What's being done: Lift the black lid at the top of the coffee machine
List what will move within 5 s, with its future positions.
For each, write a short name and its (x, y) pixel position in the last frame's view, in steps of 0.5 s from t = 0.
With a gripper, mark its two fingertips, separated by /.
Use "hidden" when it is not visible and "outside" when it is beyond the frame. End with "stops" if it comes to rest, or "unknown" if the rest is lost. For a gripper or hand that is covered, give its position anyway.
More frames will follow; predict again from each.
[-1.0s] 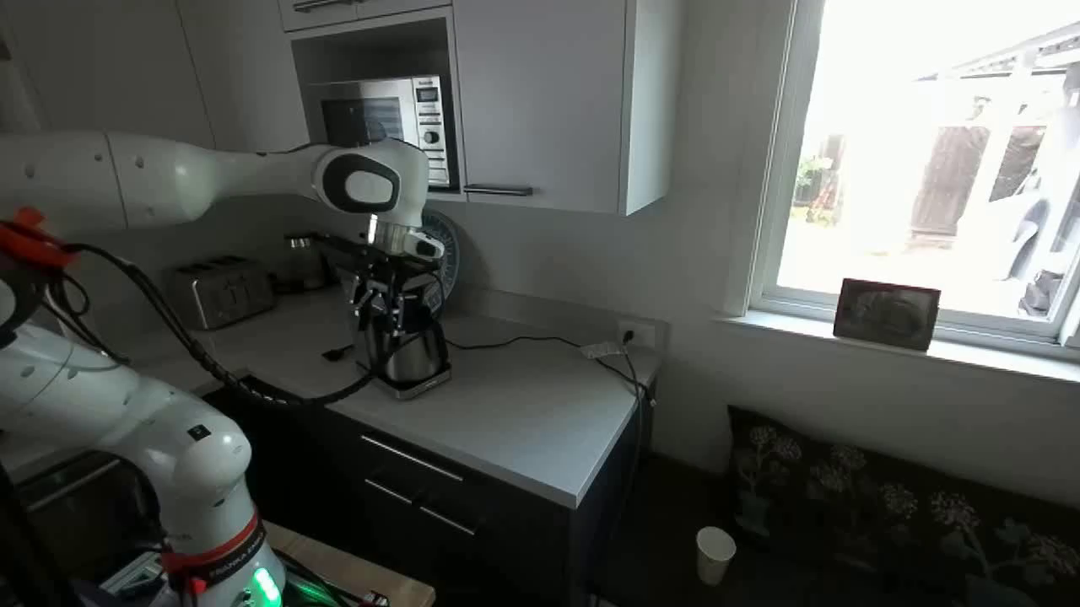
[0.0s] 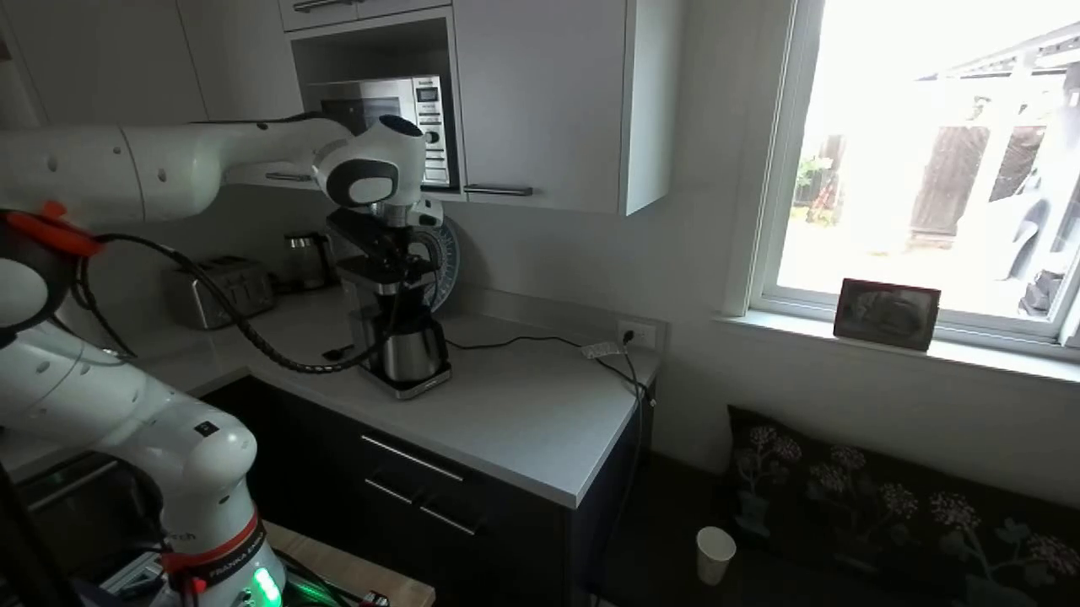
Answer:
black coffee machine lid: (383, 265) (383, 265) (383, 265) (383, 265) (383, 265) (383, 265) (383, 265) (383, 264) (385, 262) (386, 254) (381, 241)
gripper: (404, 293)/(375, 271) (402, 280)/(372, 257) (402, 279)/(373, 255) (408, 277)/(381, 252) (412, 281)/(386, 255) (413, 283)/(389, 257) (417, 282)/(394, 254) (418, 279)/(397, 251) (416, 270)/(395, 242) (401, 249)/(380, 221) (390, 228)/(362, 205)

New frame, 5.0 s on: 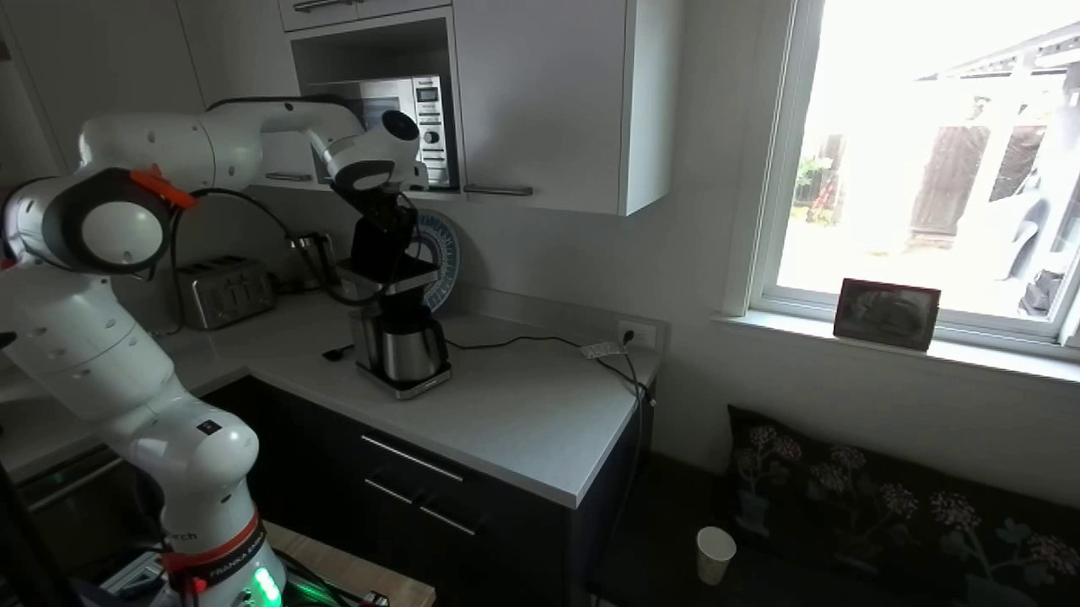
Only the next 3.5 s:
black coffee machine lid: (381, 241) (374, 233) (371, 231) (368, 229) stops
gripper: (390, 228)/(362, 205) (384, 213)/(354, 195) (383, 204)/(352, 187) (378, 208)/(347, 191) (377, 205)/(346, 188) (393, 196)/(360, 183) (402, 186)/(367, 179) (399, 177)/(362, 171)

